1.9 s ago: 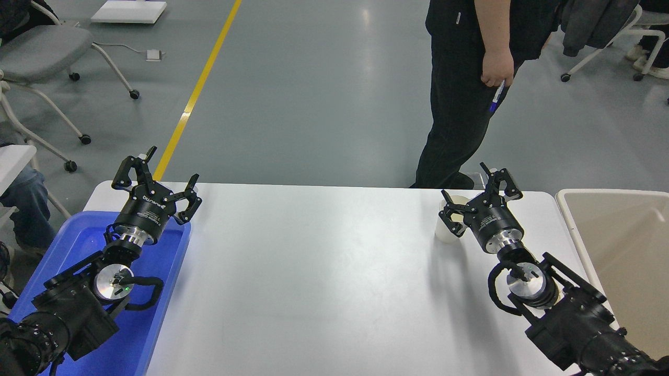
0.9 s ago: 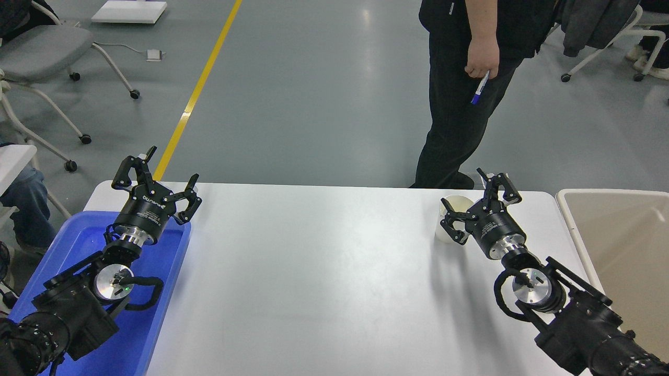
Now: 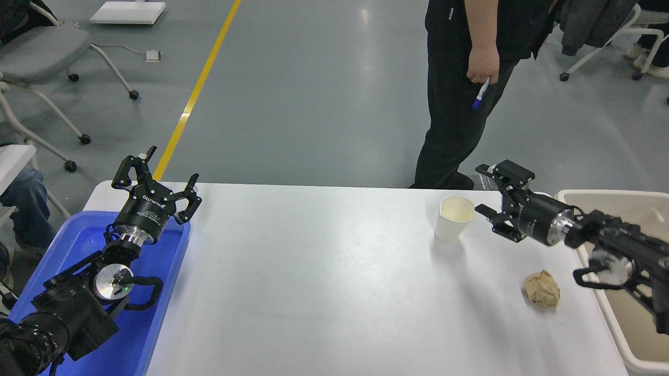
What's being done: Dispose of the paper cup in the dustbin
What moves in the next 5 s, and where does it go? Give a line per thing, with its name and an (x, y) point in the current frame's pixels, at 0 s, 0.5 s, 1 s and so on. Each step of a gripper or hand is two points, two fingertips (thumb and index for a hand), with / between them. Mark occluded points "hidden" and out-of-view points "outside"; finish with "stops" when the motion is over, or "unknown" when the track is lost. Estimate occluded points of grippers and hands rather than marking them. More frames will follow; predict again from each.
white paper cup: (453, 219) (453, 219) (453, 219) (453, 219) (453, 219) (453, 219) (453, 219) (453, 219) (450, 215) (477, 184) (525, 141)
right gripper: (477, 208)/(478, 168) (466, 192)/(473, 184) (454, 199)/(460, 193) (451, 204)/(456, 201) (452, 209)/(456, 206) (449, 214)/(452, 210) (454, 217)/(456, 212) (461, 219)/(462, 214) (460, 215)/(461, 210) (489, 183)/(489, 177) (540, 138)/(543, 132)

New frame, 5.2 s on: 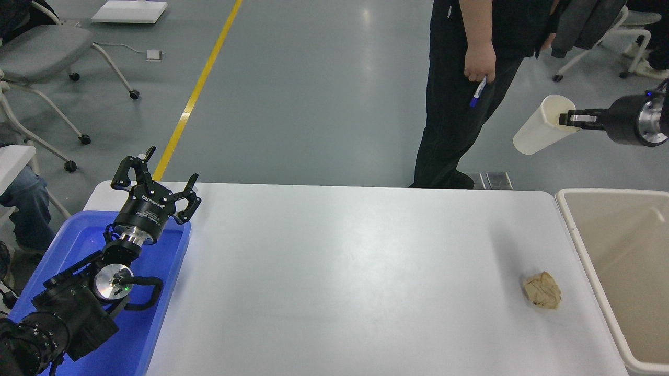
white paper cup: (545, 124) (582, 114) (667, 144) hidden hidden (668, 269) (661, 291) (660, 300) hidden hidden hidden
right gripper: (560, 120)/(565, 114) (599, 110)/(604, 105) outside outside outside outside outside outside outside (664, 260)/(667, 250) (628, 220)/(626, 178)
left hand: (484, 80)/(490, 81) (456, 73)/(461, 75) (427, 77)/(433, 79) (414, 87)/(420, 89) (423, 85)/(429, 89) (508, 79)/(513, 83) (492, 80)/(497, 85) (472, 85)/(479, 88) (454, 95)/(460, 98) (455, 95)/(461, 98) (437, 89)/(441, 94)
right hand: (546, 41)/(541, 48) (544, 51)/(545, 57) (530, 51)/(530, 57) (531, 14)/(532, 19) (521, 44)/(522, 49) (578, 45)/(575, 50) (599, 66)/(600, 72) (584, 65)/(585, 71) outside (550, 64)/(550, 70) (559, 65)/(559, 71)

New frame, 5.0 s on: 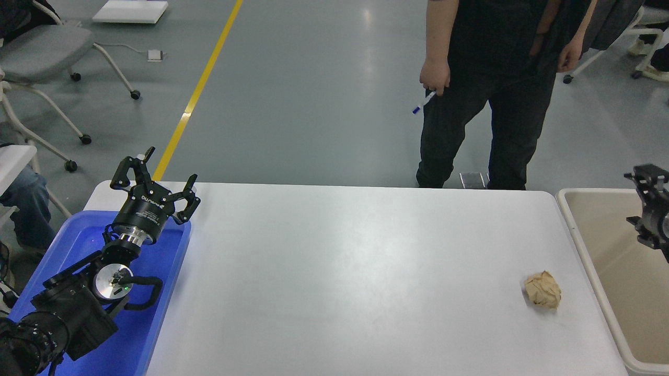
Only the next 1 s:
right gripper: (627, 219)/(625, 175) (513, 168)/(523, 122) (432, 166)/(446, 119)
left hand: (437, 89)/(440, 94) (498, 91)/(503, 96) (441, 87)/(436, 98)
right hand: (559, 65)/(559, 71) (584, 72)/(584, 78) (563, 81)/(564, 88)

